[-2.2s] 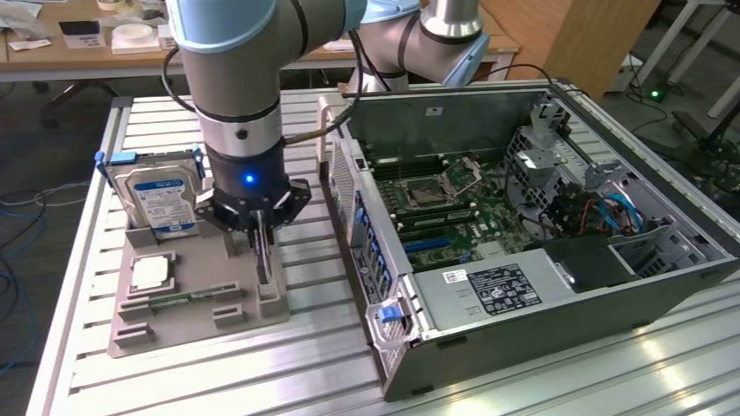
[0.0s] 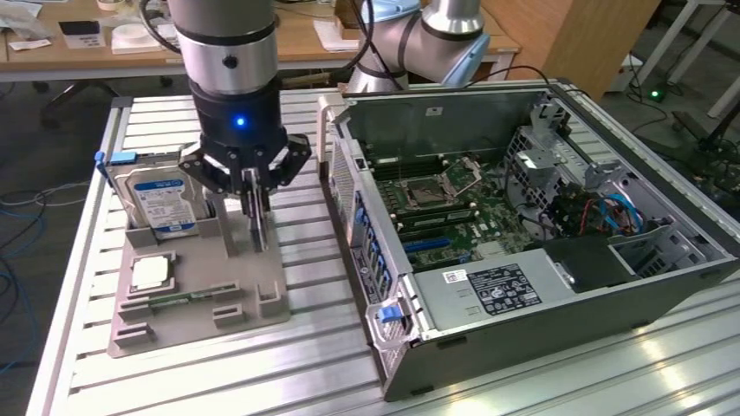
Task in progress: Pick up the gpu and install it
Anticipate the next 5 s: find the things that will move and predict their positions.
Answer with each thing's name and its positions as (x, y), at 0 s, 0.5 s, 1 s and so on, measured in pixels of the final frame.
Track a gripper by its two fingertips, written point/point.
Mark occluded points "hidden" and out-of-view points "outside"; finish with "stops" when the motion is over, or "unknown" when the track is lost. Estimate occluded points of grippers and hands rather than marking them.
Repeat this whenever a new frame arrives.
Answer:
black graphics card: (256, 213) (254, 200) (252, 188) (249, 177) (248, 166) (246, 156) (245, 151) (251, 150) (263, 149) (271, 149) (279, 148)
black robot gripper: (247, 213)/(265, 210) (246, 202)/(263, 200) (244, 192)/(261, 190) (241, 181)/(260, 179) (239, 171)/(258, 169) (237, 163)/(257, 161) (236, 159)/(256, 157) (241, 158)/(260, 156) (252, 157)/(272, 155) (260, 157)/(279, 155) (267, 156)/(286, 154)

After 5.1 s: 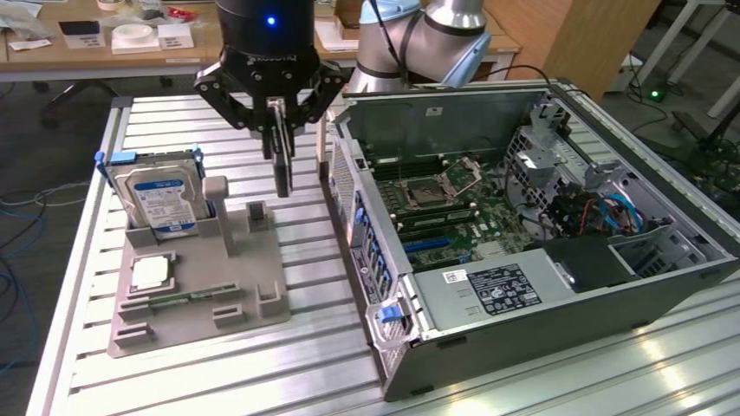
black graphics card: (281, 148) (287, 147) (295, 146) (304, 146) (316, 145) (327, 144) (339, 143) (351, 141) (363, 140) (367, 139) (370, 139)
black robot gripper: (268, 156)/(288, 154) (273, 156)/(293, 154) (281, 156)/(300, 153) (290, 155)/(310, 153) (302, 153)/(321, 151) (313, 152)/(332, 150) (325, 151)/(344, 148) (336, 150)/(355, 147) (348, 149)/(367, 146) (352, 148)/(371, 145) (355, 148)/(373, 144)

